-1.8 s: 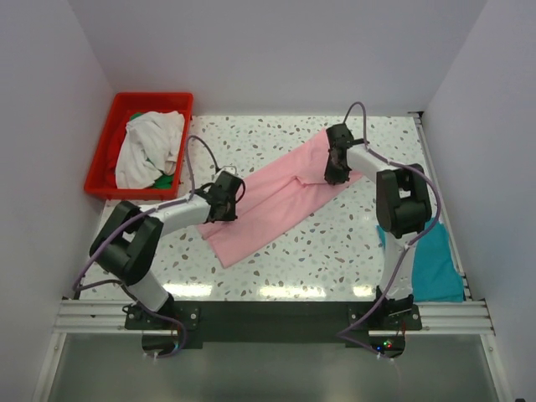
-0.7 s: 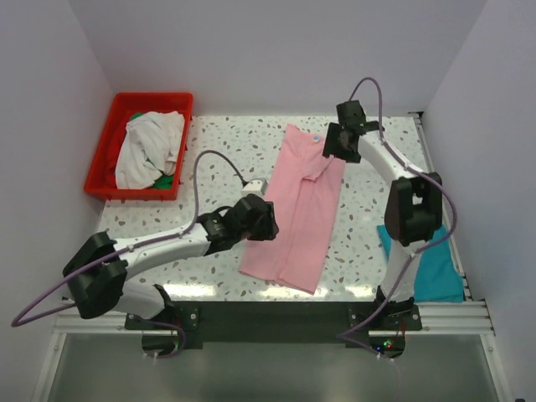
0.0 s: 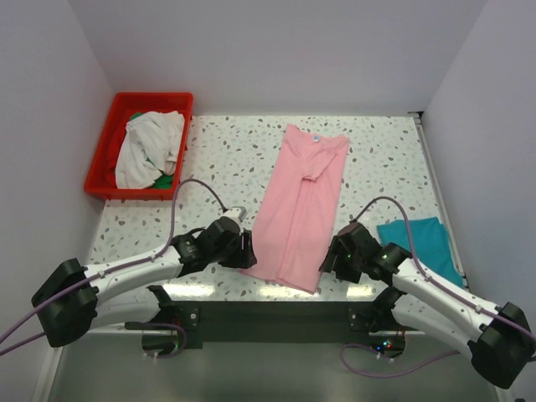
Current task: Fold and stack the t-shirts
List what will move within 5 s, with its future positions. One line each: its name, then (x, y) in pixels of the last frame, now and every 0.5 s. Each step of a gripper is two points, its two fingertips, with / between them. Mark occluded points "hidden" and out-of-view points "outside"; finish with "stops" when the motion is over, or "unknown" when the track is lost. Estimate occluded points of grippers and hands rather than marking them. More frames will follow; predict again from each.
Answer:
pink t-shirt: (298, 209) (298, 209) (298, 209) (298, 211) (300, 200) (301, 191) (303, 186) (302, 182) stops
robot's left gripper: (241, 258)/(255, 260) (239, 264)/(251, 266) (249, 272)/(252, 272) (251, 280)/(252, 280) (266, 236)/(267, 236) (277, 214)/(278, 214) (279, 193)/(280, 193) (278, 180)/(279, 180) (262, 173)/(277, 170) (278, 179)/(280, 179) (278, 177)/(282, 177)
robot's right gripper: (320, 269)/(335, 275) (308, 284)/(323, 290) (310, 288)/(314, 290) (323, 288)/(323, 288) (325, 253)/(325, 253) (325, 218)/(325, 218) (330, 202)/(330, 202) (327, 187)/(327, 187) (326, 179)/(341, 187) (315, 187)/(320, 189) (320, 179)/(323, 180)

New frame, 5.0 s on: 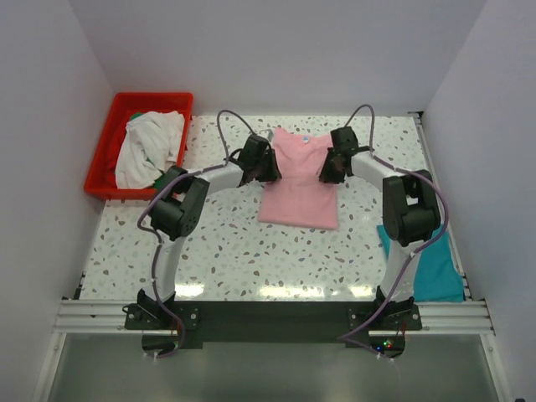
pink t-shirt: (301, 180) (297, 179) (284, 206) (286, 215) (290, 217) (290, 217) (288, 214) (290, 215) (280, 215) stops
robot's left gripper: (277, 176)/(280, 176) (270, 180)/(273, 179) (251, 207)/(254, 206) (240, 220)/(242, 219) (240, 211)/(243, 210) (278, 207)/(281, 207) (276, 214)/(279, 213) (271, 216)/(273, 216) (259, 214)/(263, 213) (247, 205)/(253, 204) (245, 206)/(254, 204)
robot's right gripper: (321, 179)/(324, 180) (324, 179)/(327, 180) (313, 205)/(315, 206) (315, 214)/(317, 214) (319, 210)/(322, 210) (293, 215)/(295, 215) (290, 214)/(292, 214) (312, 216)/(313, 216) (329, 218)/(331, 219) (335, 220)/(337, 221) (336, 230)/(338, 231)

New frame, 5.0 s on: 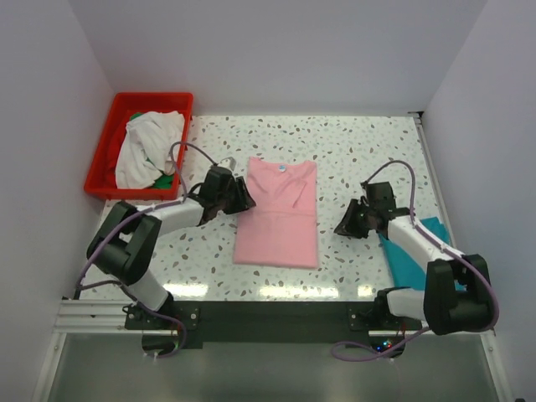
pink t-shirt: (279, 215) (279, 215) (279, 215) (279, 215) (279, 215) (283, 234) (281, 240) (282, 232) (283, 221) (284, 209) (285, 188)
robot's left gripper: (244, 206)/(254, 203) (218, 236)/(232, 233) (221, 259)/(236, 256) (231, 259)/(242, 257) (239, 260)/(242, 260) (241, 277)/(241, 277) (241, 280)/(241, 280) (243, 261)/(243, 261) (247, 233)/(247, 233) (252, 208)/(252, 208) (244, 165)/(253, 162)
robot's right gripper: (335, 231)/(337, 232) (320, 264)/(329, 268) (315, 266)/(324, 271) (309, 261)/(316, 265) (311, 263)/(312, 263) (311, 283)/(311, 283) (318, 284)/(318, 284) (322, 266)/(322, 266) (324, 234)/(324, 234) (319, 204)/(319, 204) (313, 153)/(320, 156)

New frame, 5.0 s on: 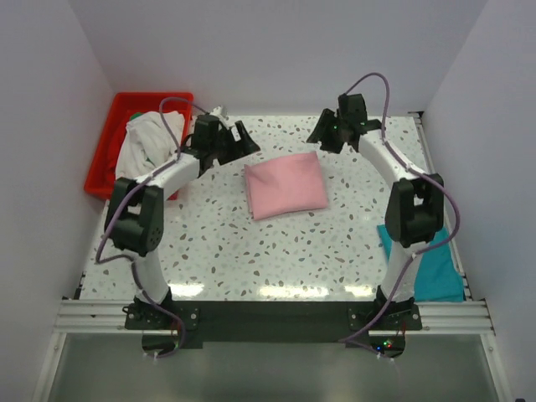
pink t-shirt: (286, 186) (286, 186) (286, 187) (285, 190) (294, 193) (349, 199) (393, 209) (426, 206) (431, 208) (429, 225) (420, 252)
robot's left gripper: (239, 156)/(258, 149) (242, 152)/(259, 146) (284, 195)/(285, 195) (279, 199)/(280, 199) (273, 178)/(276, 178) (275, 164)/(278, 165) (276, 170)/(279, 171) (277, 172)/(280, 173) (278, 173)/(280, 173) (278, 179)/(281, 179) (281, 187)/(283, 188)
robot's right gripper: (310, 142)/(321, 147) (313, 159)/(329, 166) (307, 180)/(327, 184) (303, 189)/(312, 190) (321, 200)/(321, 200) (375, 208)/(375, 208) (412, 210)/(412, 210) (433, 197)/(433, 197) (440, 194)/(440, 194) (427, 204)/(445, 231) (413, 217)/(436, 244)

